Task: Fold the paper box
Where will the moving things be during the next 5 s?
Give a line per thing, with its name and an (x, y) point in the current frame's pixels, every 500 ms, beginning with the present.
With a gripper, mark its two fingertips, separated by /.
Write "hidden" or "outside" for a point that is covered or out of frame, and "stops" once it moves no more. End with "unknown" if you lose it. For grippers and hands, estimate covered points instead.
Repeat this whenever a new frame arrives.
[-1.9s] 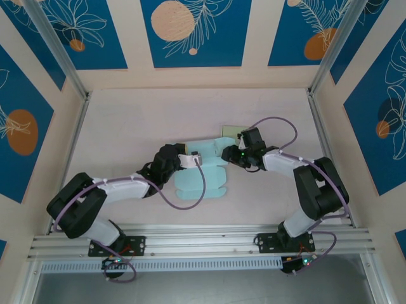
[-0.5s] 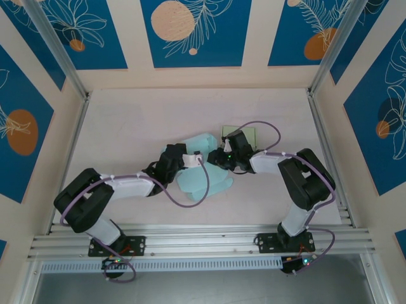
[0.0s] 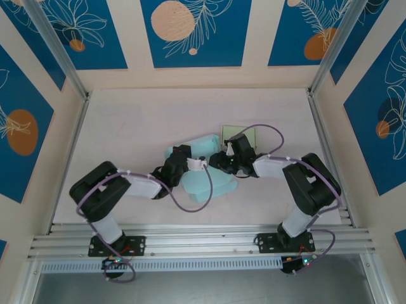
robot's left gripper: (189, 146)/(189, 146) (193, 144)/(193, 144) (195, 143)/(195, 143) (196, 142)/(196, 143) (196, 143)/(196, 143) (196, 145)/(196, 145) (195, 144)/(195, 144) (195, 143)/(195, 144) (195, 143)/(195, 143) (195, 143)/(195, 144) (195, 138)/(195, 143)
robot's right gripper: (209, 163)/(215, 165) (232, 151)/(241, 155) (249, 146)/(252, 148) (236, 135)/(239, 136) (229, 145)/(233, 146) (226, 147)/(230, 149) (223, 148)/(229, 149) (220, 145)/(227, 144) (216, 145)/(223, 142) (214, 141)/(221, 139) (214, 141)/(215, 140)

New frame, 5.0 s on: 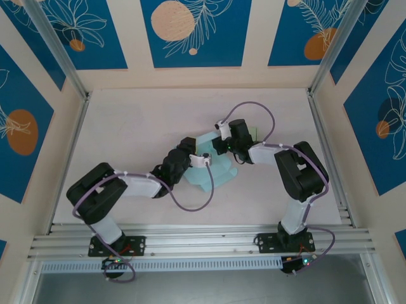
light blue paper box: (206, 161) (200, 166) (197, 169) (195, 171) (194, 172) (193, 172) (191, 173) (190, 172) stops
robot's left gripper: (195, 138)/(195, 143) (156, 121)/(180, 135) (139, 145)/(161, 146) (152, 153)/(173, 153) (155, 152)/(173, 152) (160, 154)/(172, 152) (161, 161)/(170, 159) (164, 163)/(167, 162) (168, 164)/(170, 164) (169, 164)/(175, 163) (170, 157)/(174, 159)
robot's right gripper: (213, 141)/(215, 140) (211, 145)/(213, 144) (214, 151)/(215, 151) (212, 155)/(214, 155) (211, 156)/(213, 156) (211, 157)/(213, 156) (208, 155)/(210, 154) (208, 154)/(210, 154) (207, 153)/(209, 153) (204, 153)/(206, 153) (204, 153)/(205, 153)

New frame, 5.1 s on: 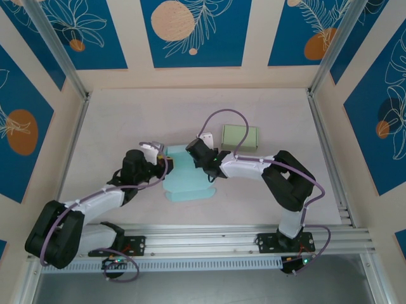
robot's left gripper: (170, 158)/(174, 160) (157, 153)/(160, 155) (131, 159)/(137, 158) (148, 153)/(154, 153) (155, 159)/(161, 159) (157, 162)/(164, 162) (162, 163)/(170, 163) (161, 157)/(169, 158) (166, 154)/(169, 154) (164, 152)/(166, 153) (164, 153)/(165, 153)

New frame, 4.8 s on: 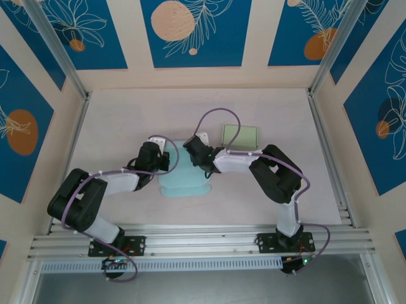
light blue paper box: (184, 168) (183, 168) (183, 167) (182, 167) (181, 166) (180, 166) (183, 165) (187, 165) (194, 178) (196, 184) (192, 181)
robot's left gripper: (164, 153)/(166, 153) (160, 152)/(161, 152) (158, 150)/(159, 150) (160, 151)/(166, 150) (161, 154)/(163, 153) (160, 153)/(161, 153) (158, 153)/(165, 150) (148, 153)/(166, 146) (134, 148)/(154, 143) (144, 157)/(163, 153) (147, 153)/(162, 151)
robot's right gripper: (200, 153)/(204, 152) (199, 152)/(200, 151) (196, 152)/(197, 152) (200, 152)/(201, 152) (199, 152)/(200, 152) (198, 151)/(200, 151) (200, 152)/(202, 152) (206, 150)/(208, 149) (204, 165)/(206, 164) (202, 174)/(209, 170) (189, 148)/(203, 142)

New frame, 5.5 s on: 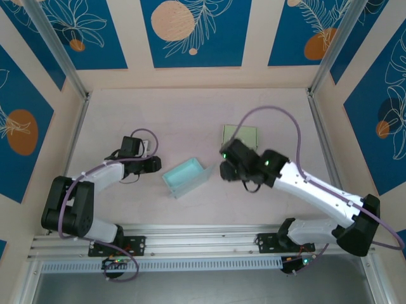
light blue paper box: (188, 178) (189, 173) (189, 163) (186, 154) (186, 154) (186, 154) (187, 154) (187, 154) (188, 150) (189, 146) (190, 143)
robot's left gripper: (150, 165)/(159, 164) (158, 180)/(165, 179) (167, 183)/(175, 182) (175, 177)/(185, 178) (147, 138)/(161, 144) (159, 133)/(169, 141) (163, 134)/(168, 139) (163, 130)/(170, 136) (170, 134)/(172, 136) (171, 134)/(171, 134) (171, 137)/(171, 137)
robot's right gripper: (225, 169)/(233, 168) (211, 198)/(217, 199) (202, 168)/(208, 170) (221, 145)/(228, 146) (213, 154)/(227, 152) (204, 150)/(218, 148) (203, 149)/(211, 148) (204, 149)/(210, 148) (204, 149)/(209, 148) (207, 140)/(211, 139) (208, 130)/(211, 130)

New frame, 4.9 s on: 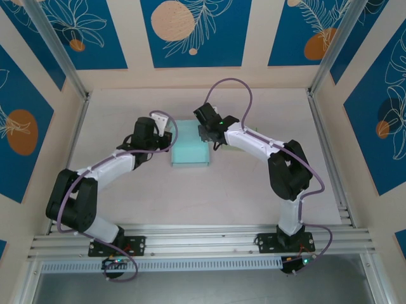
light blue paper box: (190, 143) (190, 141) (188, 145) (186, 150) (183, 153) stops
robot's left gripper: (170, 134)/(171, 134) (171, 135)/(171, 136) (172, 139)/(172, 139) (172, 148)/(172, 148) (169, 158)/(174, 159) (154, 170)/(171, 170) (148, 139)/(169, 141) (170, 144)/(180, 146) (175, 147)/(181, 149) (176, 148)/(182, 149) (171, 142)/(183, 143)
robot's right gripper: (207, 132)/(213, 131) (204, 129)/(205, 129) (204, 133)/(205, 133) (204, 142)/(205, 142) (202, 153)/(203, 153) (201, 154)/(202, 154) (200, 154)/(201, 154) (199, 156)/(200, 156) (194, 162)/(202, 160) (189, 172)/(205, 164) (200, 160)/(217, 158)

